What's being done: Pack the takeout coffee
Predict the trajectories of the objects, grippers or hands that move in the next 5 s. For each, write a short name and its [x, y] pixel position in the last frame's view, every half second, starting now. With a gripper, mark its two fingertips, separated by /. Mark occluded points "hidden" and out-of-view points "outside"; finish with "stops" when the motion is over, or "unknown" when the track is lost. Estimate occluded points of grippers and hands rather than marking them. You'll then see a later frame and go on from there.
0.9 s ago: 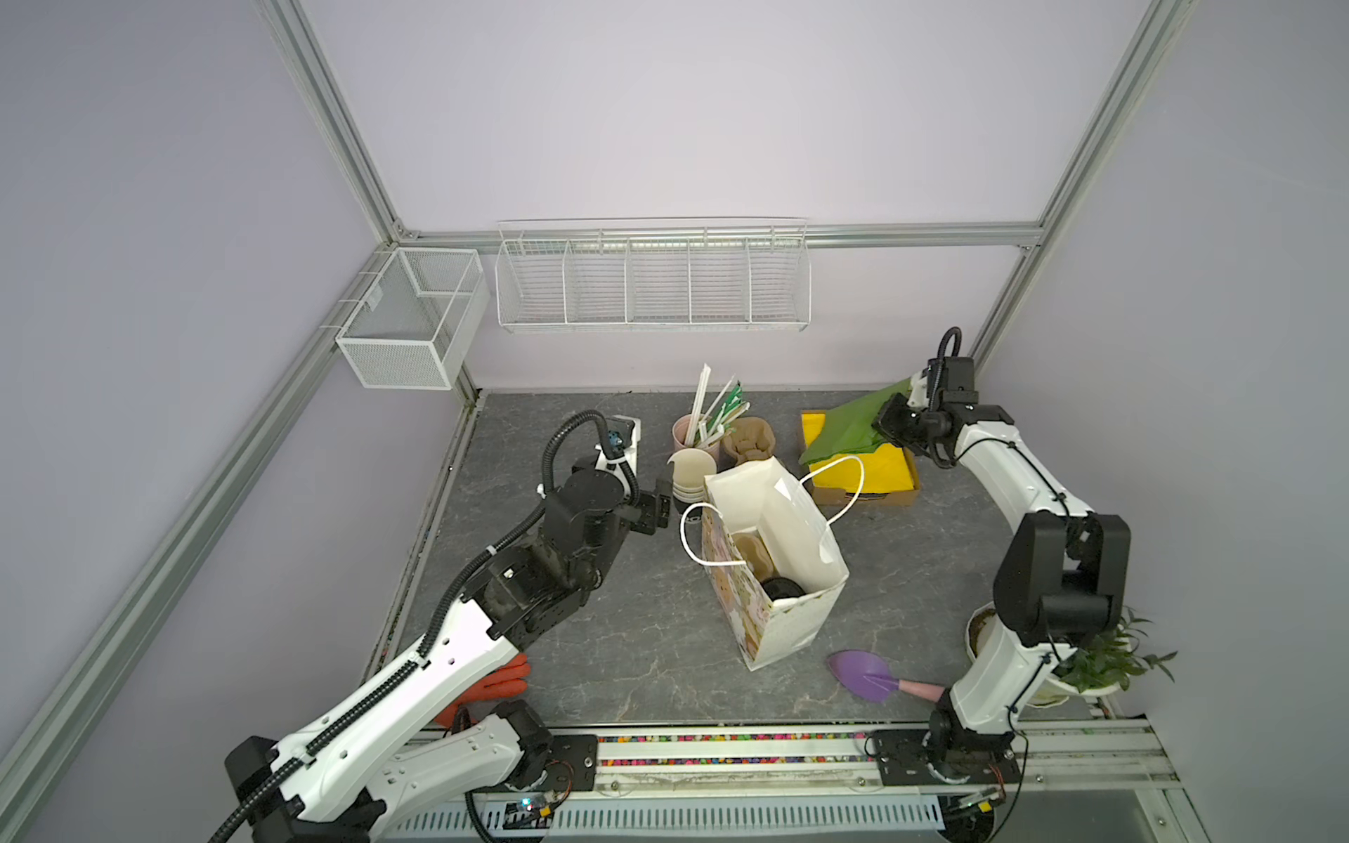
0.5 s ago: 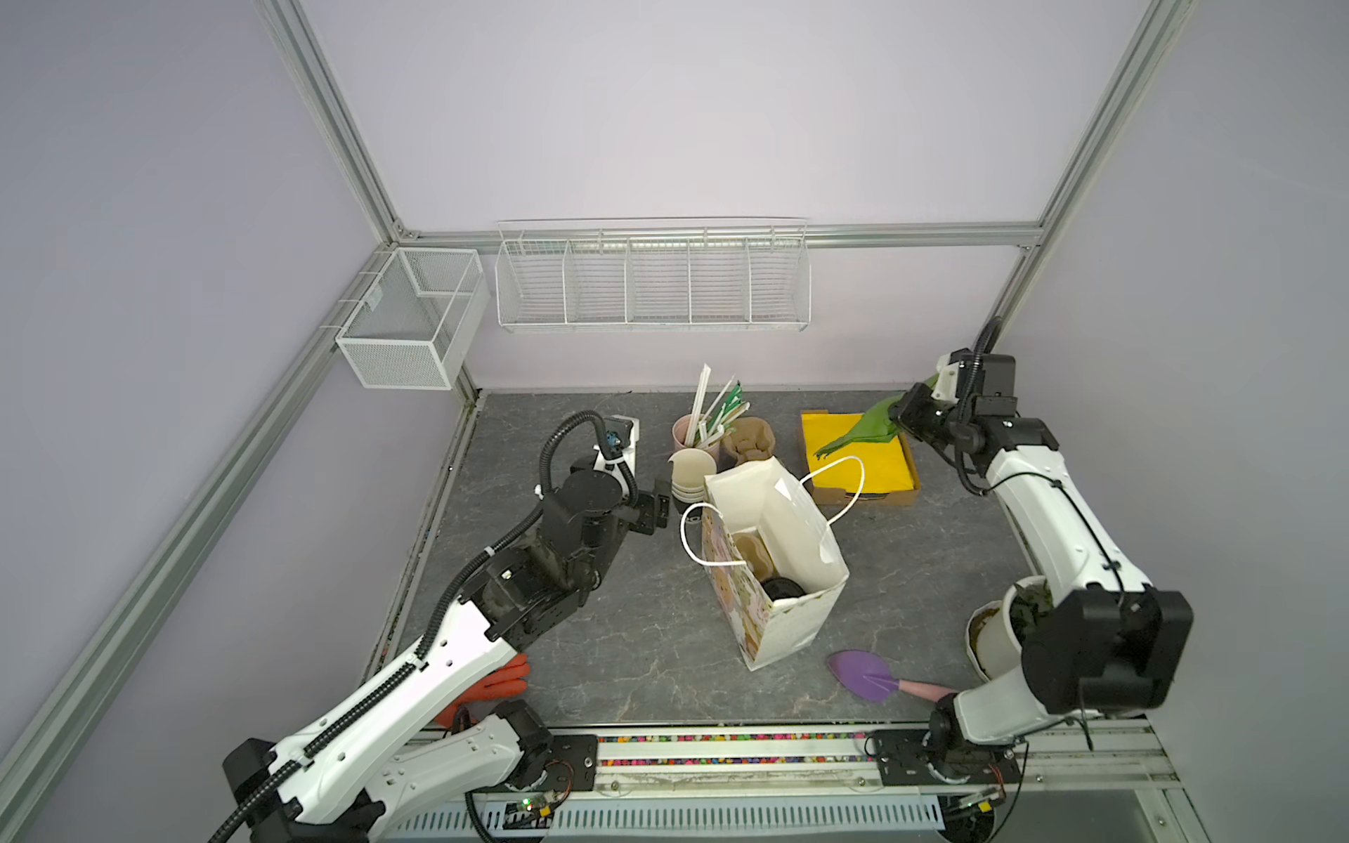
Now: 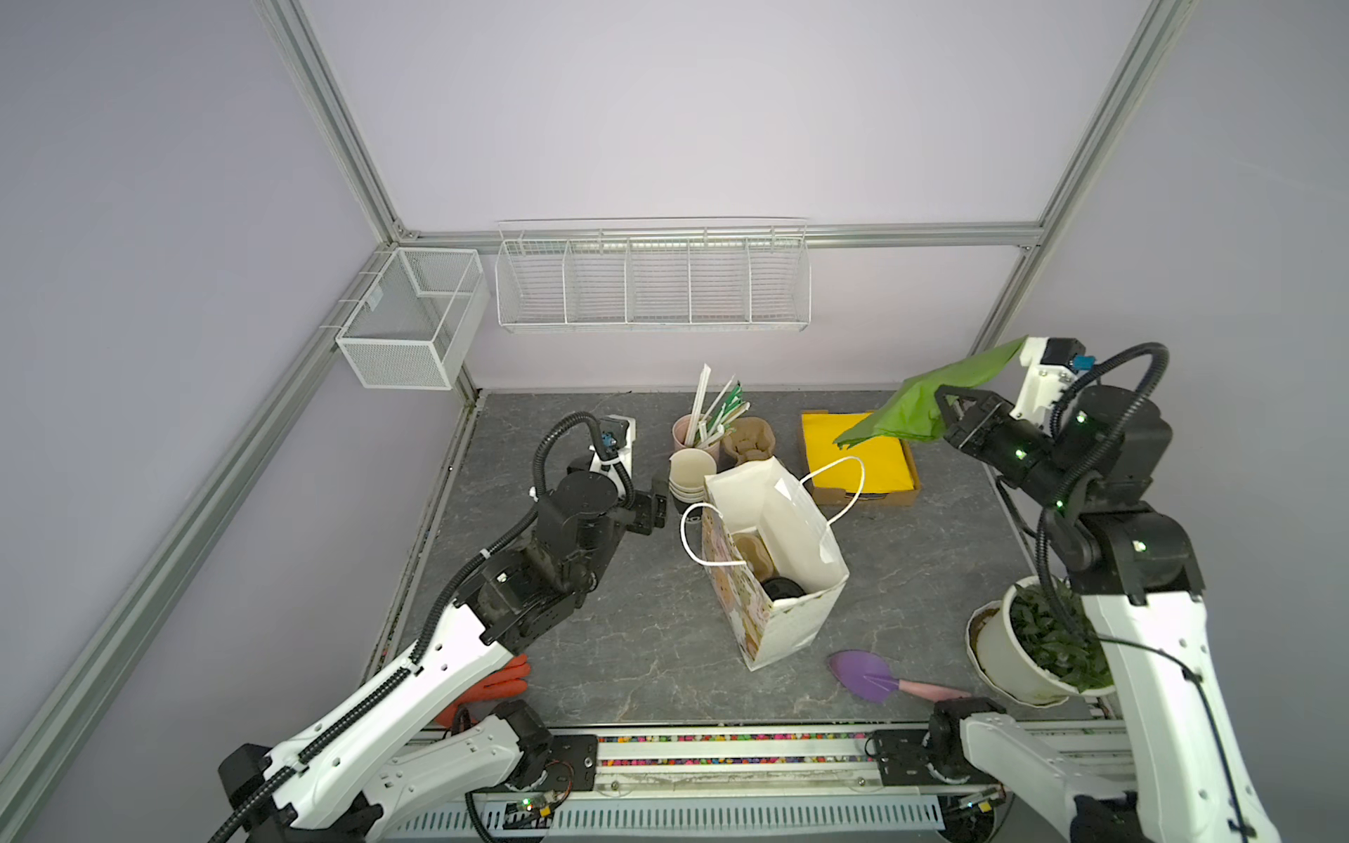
green napkin: [925, 398] [858, 428] [820, 473] [781, 518] [775, 531] stops
robot's left gripper: [613, 453]/[667, 465] [612, 452]/[666, 464] [611, 453]/[666, 464] [611, 453]/[666, 464] [612, 453]/[666, 464] [612, 453]/[666, 464] [611, 453]/[667, 464] [579, 448]/[648, 450] [504, 471]/[562, 443] [498, 505]/[554, 482] [492, 514]/[546, 495]
robot's right gripper: [936, 390]/[938, 391] [887, 429]/[889, 429] [803, 494]/[806, 493] [777, 529]/[779, 528] [772, 550]/[774, 548] [763, 546]/[784, 535] [754, 497]/[783, 486] [854, 434]/[911, 427] [936, 455]/[995, 473] [897, 495]/[948, 506] [902, 502]/[951, 512]

